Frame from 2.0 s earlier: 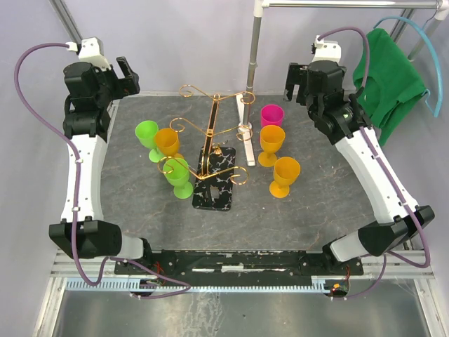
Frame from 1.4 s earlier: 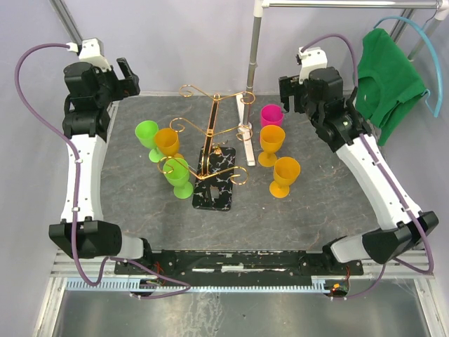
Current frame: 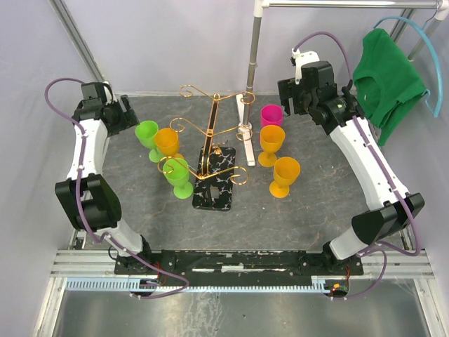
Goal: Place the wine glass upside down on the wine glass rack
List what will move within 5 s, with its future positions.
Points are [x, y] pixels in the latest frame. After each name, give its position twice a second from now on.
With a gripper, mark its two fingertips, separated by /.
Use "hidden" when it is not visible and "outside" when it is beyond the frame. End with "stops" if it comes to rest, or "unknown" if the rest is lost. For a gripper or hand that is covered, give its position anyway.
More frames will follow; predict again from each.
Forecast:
green wine glass: [149, 139] [149, 138] [148, 136] [141, 114] [125, 62] [167, 55] [182, 65] [184, 66] [186, 70] [188, 73] [189, 77]
robot's left gripper: [119, 131]/[138, 123] [130, 133]/[142, 128] [136, 131]/[136, 131] [120, 115]/[120, 115] [105, 66]/[105, 66] [143, 59]/[143, 59] [164, 75]/[164, 75] [166, 74]/[166, 74] [169, 80]/[169, 80] [171, 83]/[171, 83] [171, 85]/[173, 86]
robot's right gripper: [287, 105]/[313, 99] [286, 105]/[313, 99] [286, 106]/[312, 100] [278, 106]/[303, 101] [246, 91]/[264, 97] [220, 61]/[228, 74] [208, 48]/[212, 63] [200, 49]/[203, 63] [190, 52]/[193, 64] [187, 60]/[189, 70] [193, 61]/[193, 62]

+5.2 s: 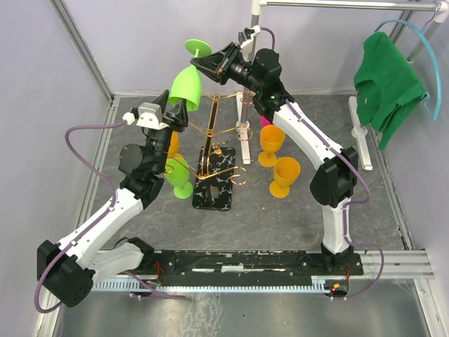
green wine glass: [189, 79] [229, 94] [269, 109] [276, 122] [265, 117] [255, 117] [247, 118] [243, 119] [238, 119] [241, 117] [246, 115]
robot's left gripper: [169, 89]/[186, 92] [168, 102]/[193, 110] [162, 79]/[192, 83] [159, 68]/[190, 70] [147, 69]/[179, 68] [146, 70]/[178, 70] [147, 70]/[178, 69] [146, 70]/[177, 69] [145, 70]/[176, 68] [143, 69]/[174, 67] [140, 68]/[171, 66]
robot's right gripper: [192, 63]/[192, 63] [222, 54]/[222, 54] [278, 81]/[279, 81] [273, 104]/[274, 103] [261, 98]/[262, 98] [253, 97]/[253, 97] [249, 106]/[249, 106] [242, 110]/[242, 110] [238, 109]/[238, 109] [240, 104]/[240, 103] [247, 102]/[247, 102]

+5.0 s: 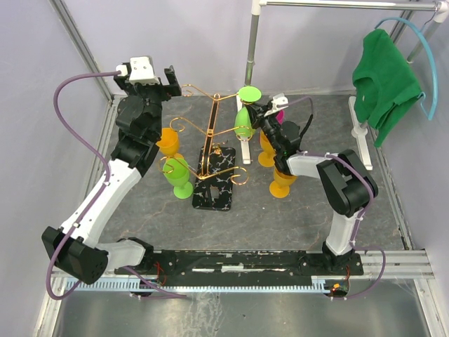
orange wine glass: [169, 146] [169, 146] [169, 146] [169, 146] [169, 146] [169, 146] [169, 146] [169, 145] [168, 144] [174, 117] [181, 85]
robot's left gripper: [140, 68]/[171, 66] [139, 67]/[170, 65] [137, 69]/[168, 66] [132, 76]/[162, 71] [120, 84]/[147, 77] [128, 125]/[153, 120] [138, 138]/[161, 133] [149, 141]/[160, 139] [155, 139]/[155, 139] [121, 96]/[121, 96] [123, 51]/[123, 51]
robot's right gripper: [247, 103]/[248, 102] [247, 109]/[247, 108] [248, 117]/[253, 113] [270, 120]/[281, 115] [286, 96]/[299, 93] [291, 92]/[305, 89] [289, 99]/[302, 95] [290, 99]/[303, 96] [290, 99]/[303, 95] [271, 88]/[284, 86] [238, 71]/[251, 72]

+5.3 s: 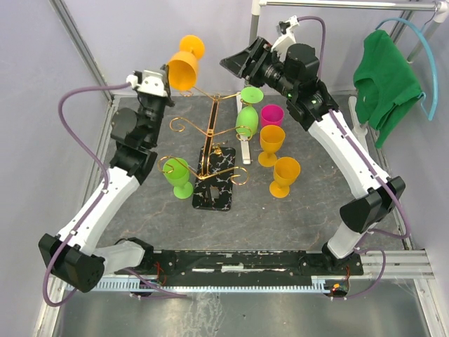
orange wine glass: [185, 64] [191, 70] [190, 70] [190, 70] [192, 73] [192, 72] [214, 71] [245, 87] [281, 139] [269, 155] [261, 157]
robot's left gripper: [167, 64]/[167, 64] [170, 73]/[170, 73] [171, 75]/[171, 75] [172, 75]/[172, 75] [174, 77]/[174, 77] [174, 80]/[176, 81] [169, 101]/[184, 105] [158, 91]/[184, 95] [139, 78]/[162, 77] [137, 81]/[161, 80] [136, 83]/[160, 81]
robot's right gripper: [222, 61]/[235, 68] [213, 52]/[221, 64] [202, 52]/[210, 65] [194, 54]/[201, 68] [189, 55]/[193, 65] [194, 56]/[195, 57] [197, 54]/[198, 54] [254, 58]/[255, 58] [276, 127]/[277, 127] [261, 142]/[262, 141] [257, 143]/[258, 142]

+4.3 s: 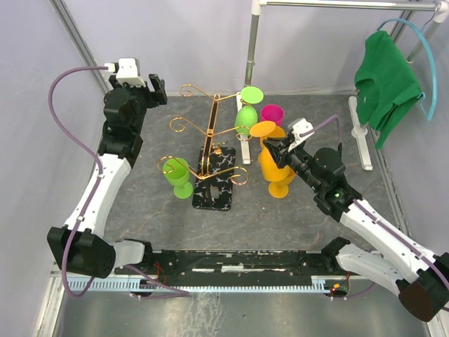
orange wine glass: [271, 154] [264, 156] [255, 160] [246, 159] [237, 155] [246, 146] [252, 154] [250, 154] [249, 152] [248, 150] [248, 148]
robot's left gripper: [139, 81]/[163, 80] [136, 81]/[160, 80] [135, 85]/[159, 83] [134, 87]/[158, 84] [134, 85]/[158, 82] [136, 85]/[160, 83] [136, 85]/[160, 83] [137, 88]/[160, 85] [134, 92]/[159, 89] [119, 115]/[147, 109] [147, 160]/[171, 156]
robot's right gripper: [264, 140]/[265, 139] [257, 143]/[258, 142] [249, 148]/[250, 147] [241, 147]/[241, 146] [236, 144]/[236, 143] [248, 135]/[248, 134] [250, 143]/[251, 143] [242, 152]/[250, 145] [260, 157]/[274, 146] [287, 125]/[307, 122] [277, 93]/[299, 91]

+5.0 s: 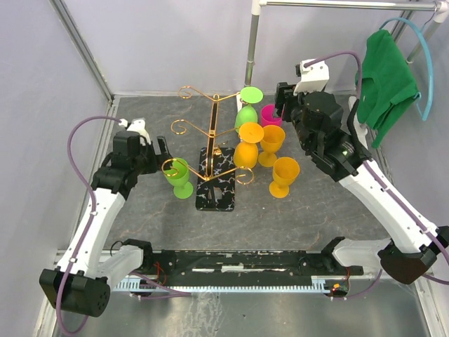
green wine glass: [179, 177] [179, 177] [171, 165] [153, 126] [134, 76] [141, 55] [180, 63] [188, 68] [194, 72] [193, 75] [194, 77]
robot's left gripper: [148, 162]/[172, 159] [159, 173]/[172, 171] [159, 166]/[159, 166] [131, 127]/[131, 127] [116, 76]/[116, 76] [124, 60]/[124, 60] [162, 69]/[162, 69] [176, 78]/[176, 78] [177, 81]/[177, 81] stops
robot's right gripper: [277, 93]/[299, 91] [275, 98]/[297, 96] [273, 101]/[294, 98] [260, 107]/[280, 102] [248, 94]/[268, 89] [224, 73]/[240, 74] [196, 64]/[207, 70] [192, 57]/[201, 64] [196, 56]/[197, 58] [198, 58]/[198, 58] [201, 62]/[202, 63]

